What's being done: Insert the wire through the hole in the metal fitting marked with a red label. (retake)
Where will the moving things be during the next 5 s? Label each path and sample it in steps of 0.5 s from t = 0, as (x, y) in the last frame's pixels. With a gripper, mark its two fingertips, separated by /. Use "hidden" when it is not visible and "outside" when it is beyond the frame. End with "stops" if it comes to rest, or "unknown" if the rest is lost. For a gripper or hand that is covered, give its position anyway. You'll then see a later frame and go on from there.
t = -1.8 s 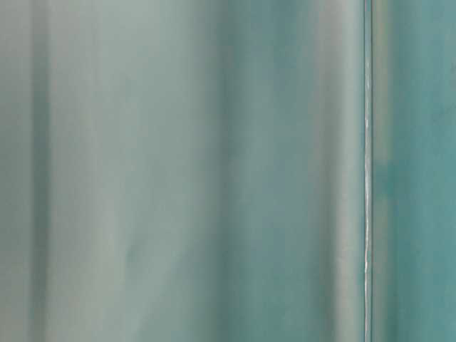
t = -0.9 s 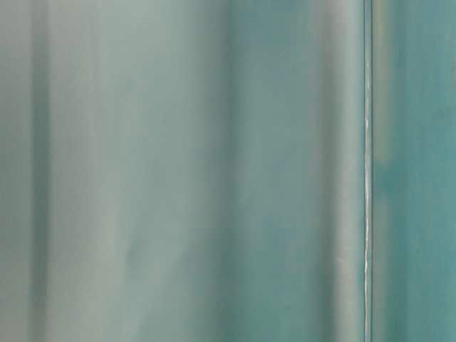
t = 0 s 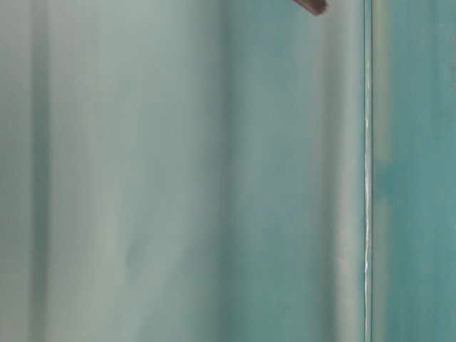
thin white wire: hidden hidden hidden hidden hidden hidden hidden hidden hidden (375, 80) (363, 78)
right gripper: (321, 11)/(338, 0) (376, 36)/(397, 23) (431, 61)/(455, 46) (455, 70)/(455, 55) (455, 80)/(455, 66) (455, 84)/(455, 70) (455, 84)/(455, 71) (455, 84)/(455, 78) (455, 85)/(455, 83) (400, 82)/(403, 79) (356, 78)/(362, 75)
left gripper: outside outside (377, 333)/(385, 338) (385, 329)/(393, 335) (385, 329)/(393, 335) (385, 329)/(393, 335) (385, 329)/(393, 335) (385, 329)/(393, 335) (385, 329)/(393, 335) (354, 328)/(363, 334) (334, 330)/(342, 335)

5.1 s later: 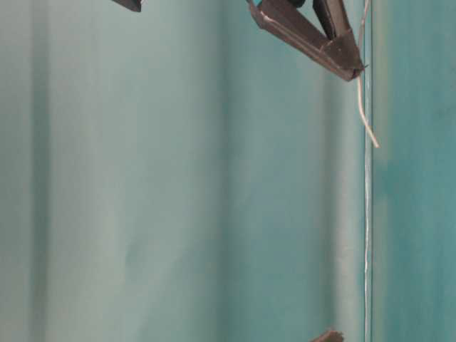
thin white wire: (360, 77) (389, 71) (436, 80) hidden hidden hidden hidden hidden hidden hidden hidden
right gripper: (353, 78)/(358, 74) (382, 56)/(389, 52) (430, 56)/(438, 51) outside outside outside outside outside outside outside outside
left gripper: (333, 331)/(341, 336) (346, 331)/(356, 336) (385, 319)/(396, 324) (428, 318)/(440, 322) outside outside outside outside outside outside outside

